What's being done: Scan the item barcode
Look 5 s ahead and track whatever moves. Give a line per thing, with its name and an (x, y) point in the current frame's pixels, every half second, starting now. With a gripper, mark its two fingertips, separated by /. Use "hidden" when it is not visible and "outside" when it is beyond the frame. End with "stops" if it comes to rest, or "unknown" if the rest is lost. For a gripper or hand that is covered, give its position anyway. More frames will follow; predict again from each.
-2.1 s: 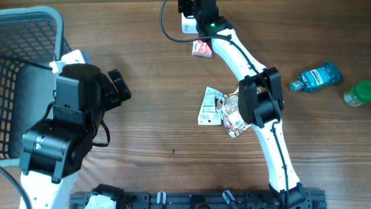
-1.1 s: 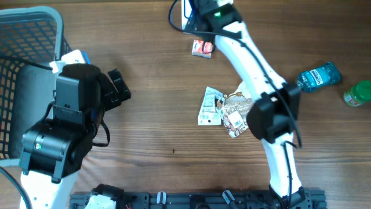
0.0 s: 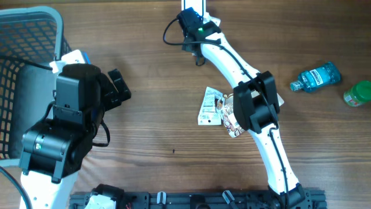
small red packet: hidden hidden hidden hidden hidden hidden (188, 31) (185, 21) (186, 17) (196, 21) (235, 50)
robot's right gripper: (195, 44)/(218, 51) (192, 48)/(217, 50) (191, 47)/(216, 50) (194, 50)/(212, 52) (197, 54)/(213, 56) (179, 49)/(194, 56) (179, 11)/(187, 26) (172, 8)/(175, 25) (186, 3)/(187, 20) (186, 6)/(188, 18) (244, 7)/(256, 27)

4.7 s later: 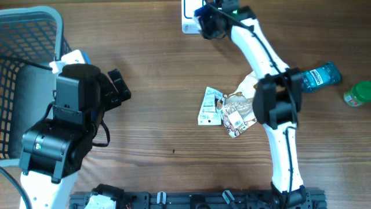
small red packet: (199, 22) (258, 69) (291, 97) (292, 99) (292, 99) (292, 100) (291, 100) (291, 100) (288, 101) (280, 104) (279, 105)
robot's right gripper: (198, 15)/(204, 29) (288, 23)/(300, 42) (332, 41)/(345, 64) (278, 68)/(298, 87) (275, 95)/(294, 112) (281, 87)/(302, 102) (283, 89)/(306, 101) (281, 86)/(305, 97) (281, 88)/(297, 96) (282, 97)/(290, 101) (305, 92)/(309, 95)

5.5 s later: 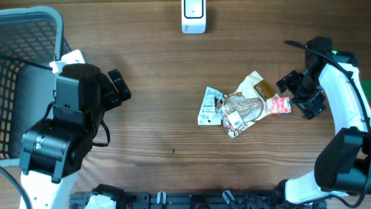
small red packet: (279, 105) (279, 107) (279, 110) (280, 112) (280, 113) (280, 113) (302, 111) (337, 109) (334, 104) hidden (337, 103)
robot's right gripper: (283, 93)/(302, 116) (279, 99)/(287, 124) (282, 102)/(284, 109) (283, 105)/(283, 105) (276, 91)/(289, 115) (278, 111)/(281, 117) (294, 105)/(296, 111) (341, 99)/(345, 116) (343, 88)/(351, 117) (268, 81)/(288, 103) (250, 100)/(268, 119)

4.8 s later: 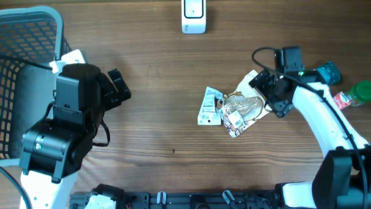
robot's left gripper: (82, 88)/(117, 74) (81, 85)/(116, 71) (101, 80)/(135, 68) (165, 68)/(183, 63) (198, 65)/(198, 65) (220, 92)/(220, 92) (224, 98)/(224, 98) (224, 99)/(224, 99) (224, 104)/(224, 104) stops
robot's right gripper: (254, 87)/(273, 108) (250, 96)/(266, 117) (253, 92)/(263, 110) (252, 94)/(263, 111) (252, 95)/(263, 111) (253, 95)/(263, 111) (253, 95)/(263, 111) (253, 96)/(263, 112) (249, 93)/(262, 114) (243, 94)/(254, 114) (243, 97)/(251, 115)

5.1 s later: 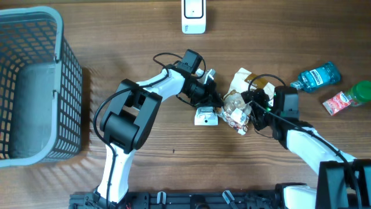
robot's right gripper: (243, 98)/(251, 117) (244, 103)/(250, 127) (246, 95)/(251, 117) (258, 86)/(269, 105) (252, 86)/(264, 102) (237, 96)/(250, 108) (226, 112)/(234, 126) (231, 107)/(237, 126) (239, 99)/(247, 114) (249, 90)/(260, 103) (249, 92)/(259, 104)

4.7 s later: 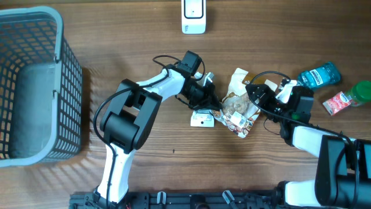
cream and brown snack pouch: (245, 102) (245, 102) (245, 102) (245, 102) (245, 103) (245, 103) (245, 102) (249, 95) (255, 83) (258, 73) (251, 60)
small white printed sachet: (203, 109) (203, 109) (203, 109) (203, 109) (203, 109) (200, 109) (194, 109) stops
robot's left gripper: (221, 108)/(221, 108) (221, 108)/(221, 108) (221, 108)/(221, 108) (221, 108)/(221, 108) (221, 108)/(221, 108) (220, 109)/(224, 107) (215, 108)/(234, 99) (207, 77)/(230, 71) (189, 64)/(213, 55) (159, 60)/(181, 48) (157, 60)/(180, 48)
robot's right gripper: (248, 91)/(260, 103) (250, 93)/(259, 104) (250, 93)/(258, 104) (243, 94)/(250, 106) (246, 101)/(248, 107) (246, 102)/(247, 105) (246, 101)/(247, 104) (249, 100)/(251, 103) (259, 80)/(259, 81) (266, 69)/(265, 70) (254, 53)/(253, 54)

